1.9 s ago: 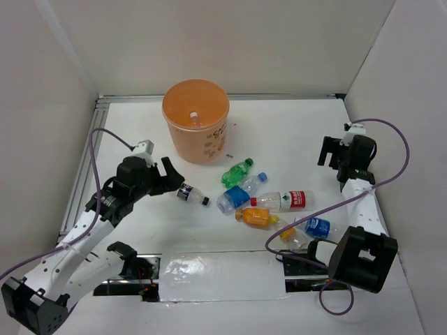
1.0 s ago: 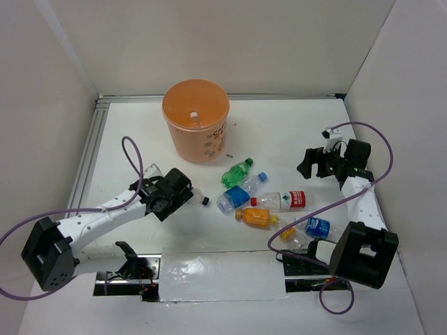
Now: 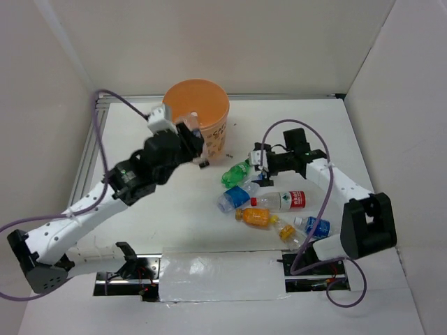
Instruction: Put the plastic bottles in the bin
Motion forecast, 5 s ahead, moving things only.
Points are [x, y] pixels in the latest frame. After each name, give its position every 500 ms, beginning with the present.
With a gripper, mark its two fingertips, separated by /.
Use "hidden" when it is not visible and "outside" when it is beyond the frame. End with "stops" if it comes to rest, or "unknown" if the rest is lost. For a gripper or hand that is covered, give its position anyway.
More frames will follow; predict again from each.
small clear bottle with black cap: [198, 145] [193, 131] hidden hidden [180, 126] [181, 125] hidden hidden [179, 129] [179, 129] hidden
green bottle: [237, 173] [238, 172] [249, 163] [253, 110] [186, 88] hidden hidden hidden hidden hidden hidden
blue-label bottle with blue cap: [240, 193] [240, 195] [242, 197] [244, 198] [246, 192] [244, 165] [207, 100] hidden [193, 128] stops
red-label bottle with red cap: [283, 200] [283, 200] [284, 200] [284, 200] [284, 200] [284, 200] [284, 200] [284, 200] [279, 168] [227, 101] [181, 100]
robot's left gripper: [190, 142]/[201, 138] [183, 99]/[195, 95] [181, 110]/[207, 109] [209, 183]/[224, 197] [230, 188]/[239, 199] [232, 185]/[232, 185] [211, 103]/[211, 103] [178, 116]/[194, 117] [202, 142]/[220, 153] [237, 201]/[246, 219] [251, 204]/[257, 220]
robot's right gripper: [251, 181]/[248, 156] [236, 189]/[225, 169] [240, 189]/[234, 178] [254, 110]/[259, 95] [181, 103]/[184, 82] [266, 103]/[278, 88] [287, 179]/[293, 158] [286, 211]/[287, 188] [283, 191]/[283, 184] [234, 90]/[237, 78] [182, 111]/[188, 91]

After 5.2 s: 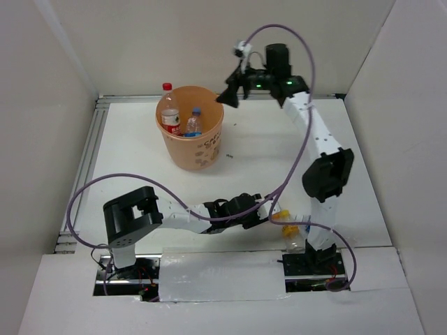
orange plastic bin: [191, 127] [191, 127] [191, 127] [190, 131] [191, 132] [191, 132] [174, 134] [150, 136] stops
blue-label bottle with blue cap: [193, 129] [193, 129] [193, 129] [195, 133] [196, 133] [197, 132] [182, 134] [160, 136] stops
red-label bottle with red cap: [170, 116] [186, 118] [186, 118] [190, 121] [190, 121] [189, 120] [173, 122] [148, 125] stops
orange juice bottle: [265, 216] [259, 176] [188, 98] hidden hidden [185, 139] [169, 141] [144, 144] stops
blue-label bottle with white cap: [320, 228] [320, 226] [320, 228] [320, 228] [321, 224] [274, 131] [209, 95] [173, 107] [159, 106] [168, 117] [168, 117]
robot's left gripper: [256, 207]/[260, 218] [246, 174]/[254, 184] [177, 106]/[190, 107] [167, 117]/[190, 118] [194, 117]/[219, 124] [238, 192]/[255, 203] [259, 207]/[277, 213] [259, 207]/[279, 212] [254, 208]/[274, 213] [257, 207]/[277, 212] [279, 219]/[298, 226]
robot's right gripper: [216, 100]/[225, 83] [302, 149]/[306, 145] [319, 213]/[326, 193] [313, 230]/[314, 211] [309, 225]/[310, 221] [278, 117]/[281, 108] [193, 96]/[194, 84] [161, 111]/[161, 99] [143, 96]/[144, 83] [158, 110]/[164, 91] [194, 93]/[203, 75]

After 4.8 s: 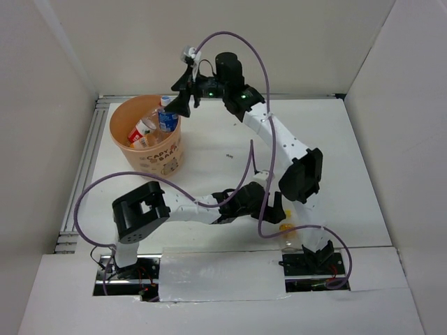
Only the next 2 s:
small clear bottle with yellow cap: [288, 231] [295, 231] [264, 174] hidden hidden
robot's left gripper: [266, 210]/[285, 216] [291, 228]/[299, 231] [260, 181]/[271, 185] [148, 108]/[161, 104] [140, 128]/[166, 124]
robot's right gripper: [165, 108]/[171, 89] [230, 89]/[242, 74] [315, 105]/[334, 99] [309, 162]/[316, 159] [303, 163]/[320, 157]

